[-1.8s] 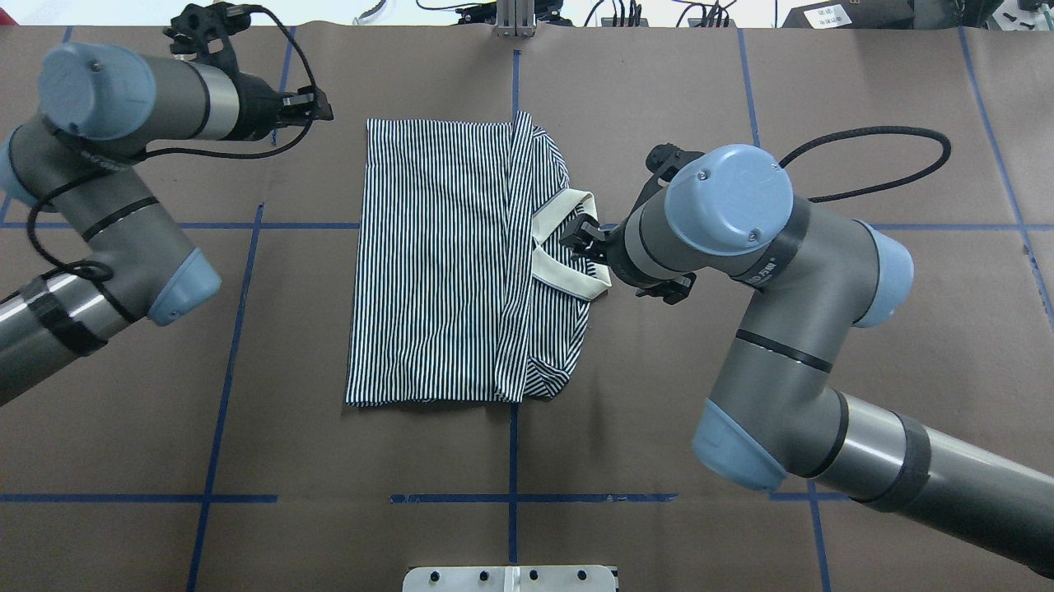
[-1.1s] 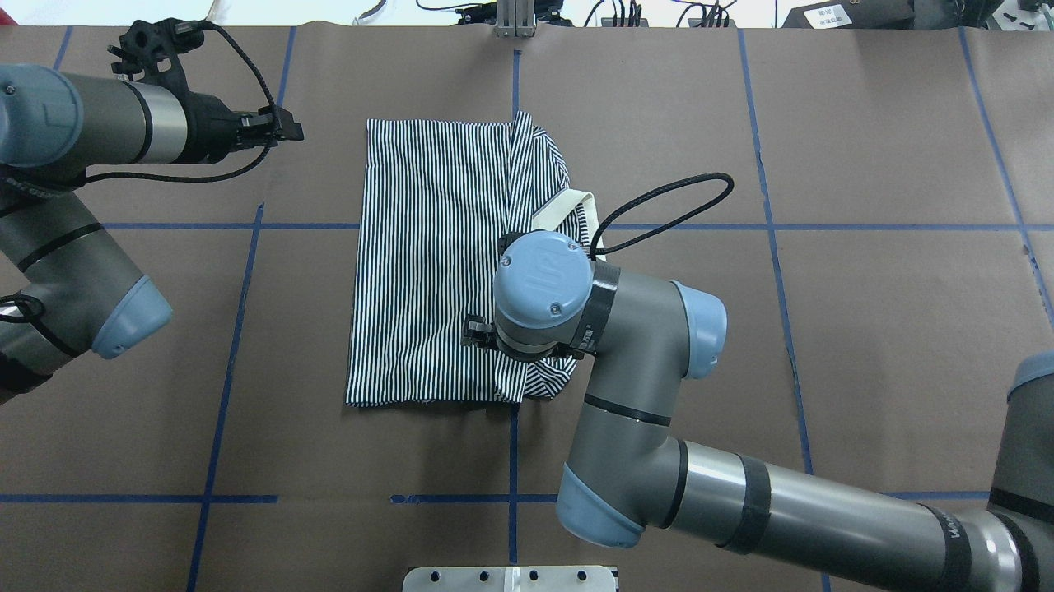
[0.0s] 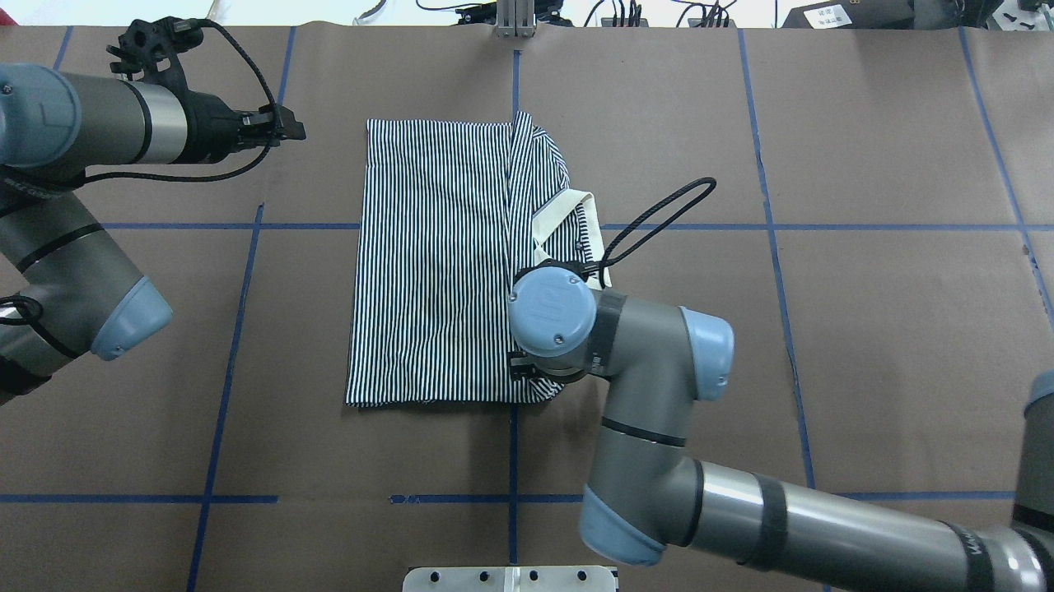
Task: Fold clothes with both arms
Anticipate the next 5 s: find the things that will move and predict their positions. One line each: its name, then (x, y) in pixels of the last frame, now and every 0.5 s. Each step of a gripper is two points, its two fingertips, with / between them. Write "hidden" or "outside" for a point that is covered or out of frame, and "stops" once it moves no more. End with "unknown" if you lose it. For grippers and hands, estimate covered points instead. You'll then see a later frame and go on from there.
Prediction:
robot's right gripper: (538, 375)/(599, 366) (608, 370)/(669, 354) (547, 353)/(609, 341) (513, 376)/(567, 367) (509, 382)/(556, 374) (533, 379)/(534, 379) (555, 369)/(556, 369) (575, 384)/(577, 384) (566, 364)/(616, 358) (541, 319)/(601, 314) (534, 308)/(593, 302)

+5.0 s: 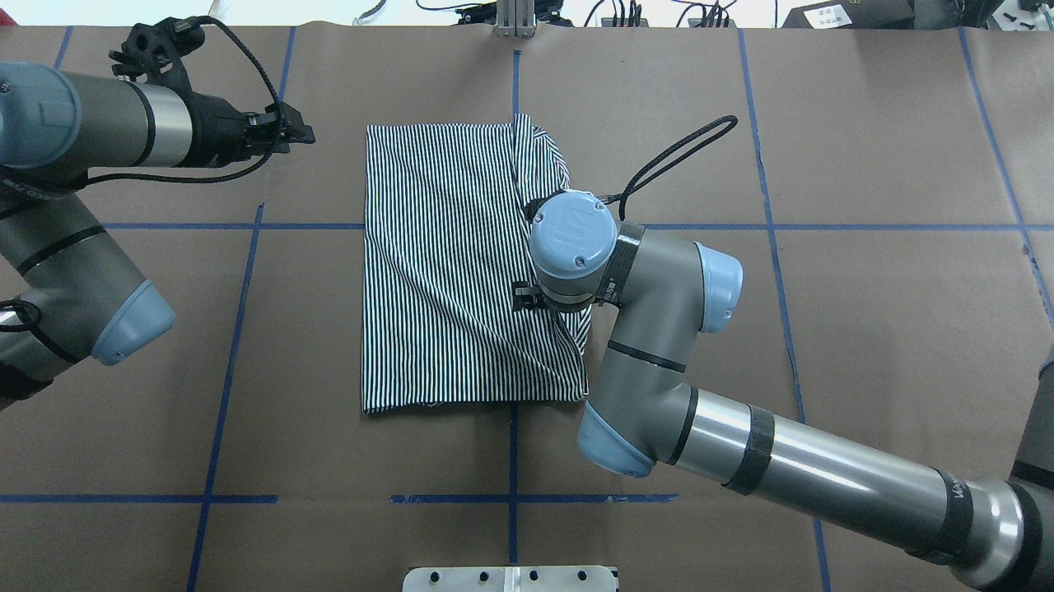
robot's right gripper: (534, 308)/(592, 302) (541, 303)/(599, 295) (597, 278)/(654, 267) (560, 239)/(619, 233) (526, 229)/(583, 225) (519, 244)/(574, 239) (544, 239)/(598, 231) (598, 213)/(651, 203) (571, 190)/(628, 187) (553, 243)/(611, 259) (545, 302)/(590, 337)

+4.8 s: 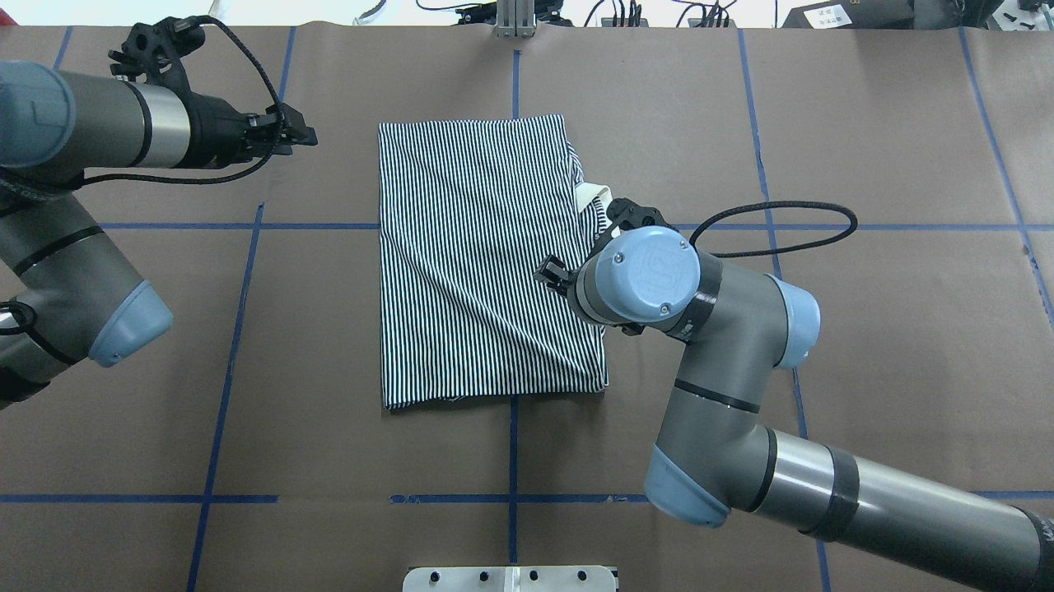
striped shirt with white collar: (492, 261) (492, 261) (492, 261) (492, 261) (492, 261) (492, 261) (493, 265) (494, 273) (497, 282) stops
robot's left gripper: (292, 146)/(315, 137) (292, 146)/(315, 137) (292, 144)/(316, 135) (292, 144)/(316, 134) (292, 144)/(315, 135) (290, 145)/(314, 136) (289, 147)/(313, 137) (318, 208)/(341, 193) (360, 331)/(387, 312) (373, 396)/(405, 380) (377, 414)/(405, 400)
robot's right gripper: (550, 287)/(600, 317) (539, 322)/(583, 360) (545, 331)/(590, 370) (550, 336)/(589, 369) (552, 340)/(584, 367) (556, 347)/(575, 362) (562, 352)/(565, 355) (562, 363)/(566, 366) (563, 376)/(567, 380) stops

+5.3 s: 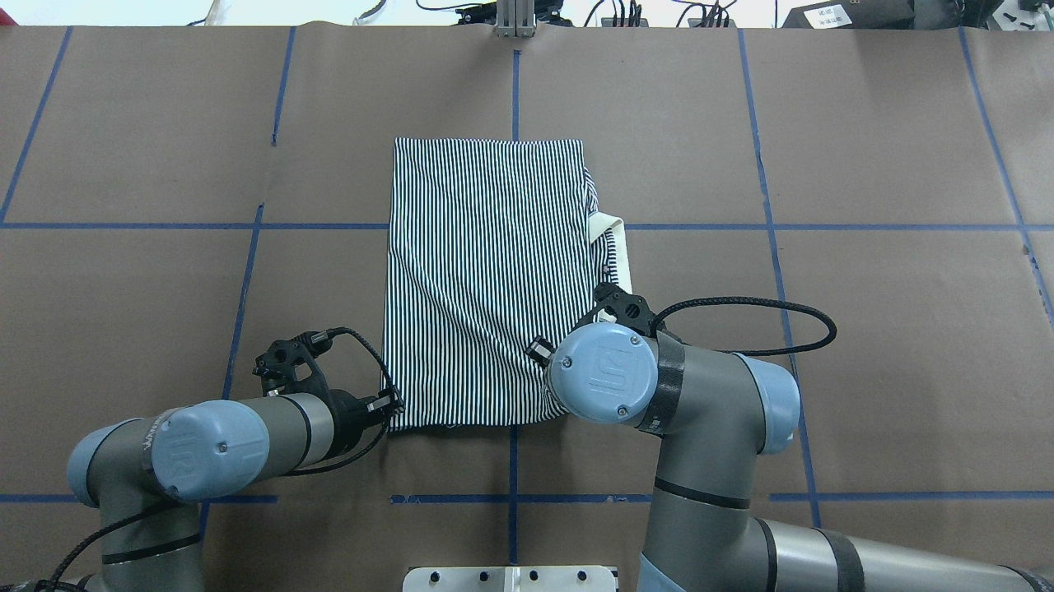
striped shirt with white collar: (497, 285) (502, 293) (511, 315) (512, 279) (510, 260) (510, 244) (511, 237) stops
robot's left gripper: (381, 414)/(403, 403) (397, 409)/(397, 409) (413, 416)/(413, 416) (407, 328)/(408, 327) (402, 239)/(403, 238) (409, 194)/(410, 193) (375, 128)/(394, 119) (412, 165)/(425, 159) (467, 215)/(467, 215) (489, 198)/(489, 198) (456, 132)/(457, 132)
robot's right gripper: (561, 377)/(565, 381) (564, 377)/(568, 380) (588, 402)/(592, 405) (585, 315)/(588, 319) (554, 231)/(557, 235) (551, 175)/(555, 180) (547, 110)/(575, 139) (548, 105)/(588, 147) (557, 111)/(599, 152) (567, 118)/(609, 158) (574, 129)/(617, 169)

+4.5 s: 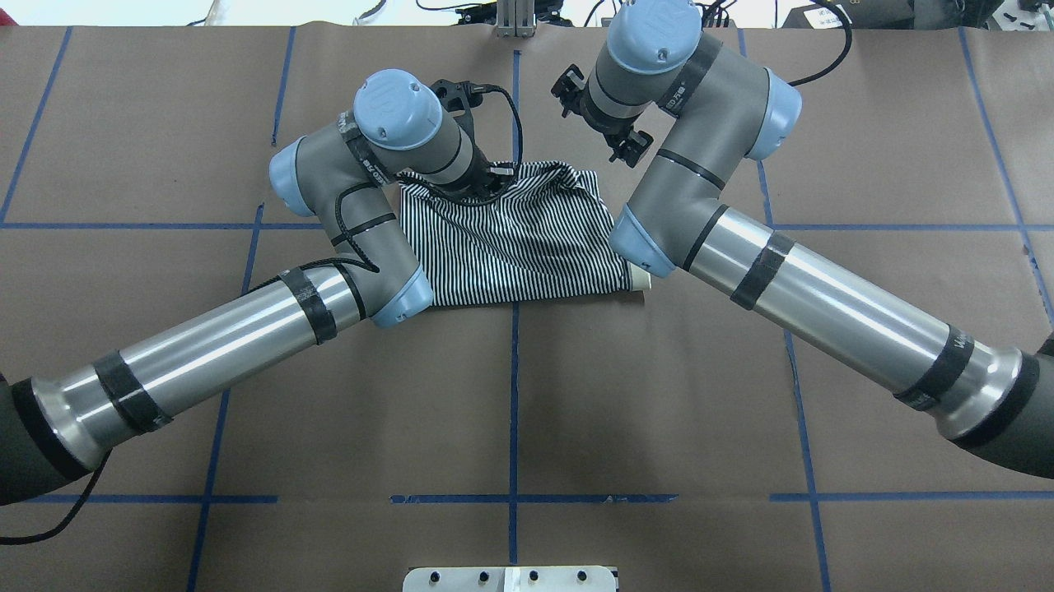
robot's left gripper: (488, 196)/(488, 196) (456, 129)/(456, 129) (439, 137)/(439, 137) (462, 187)/(462, 187) (453, 202)/(453, 202) (438, 192)/(438, 192) (416, 141)/(416, 141) (368, 81)/(369, 81) (353, 81)/(354, 81) (341, 90)/(342, 90) (320, 106)/(320, 106)
robot's right gripper: (567, 118)/(610, 158) (574, 130)/(617, 170) (560, 150)/(603, 189) (556, 153)/(600, 191) (553, 158)/(597, 197) (548, 168)/(592, 206) (548, 176)/(591, 213) (533, 193)/(575, 227) (526, 214)/(536, 221) (516, 194)/(516, 194) (553, 132)/(553, 132)

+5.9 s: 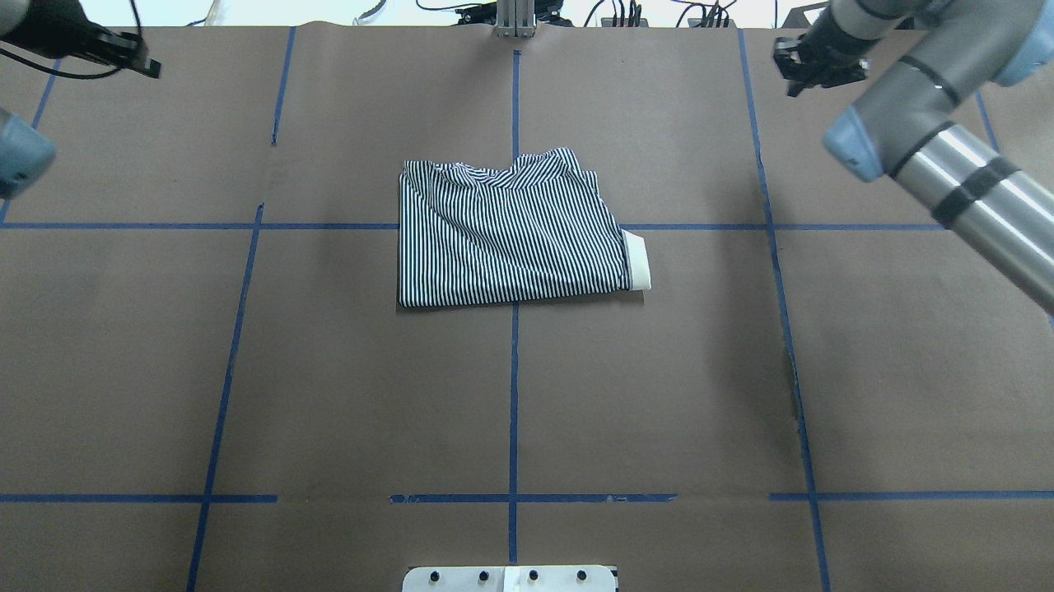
robot's left gripper: (158, 71)/(158, 71) outside outside outside outside outside outside outside outside outside outside
robot's right gripper: (785, 97)/(785, 97) (1021, 139)/(1021, 139) outside outside outside outside outside outside outside outside outside

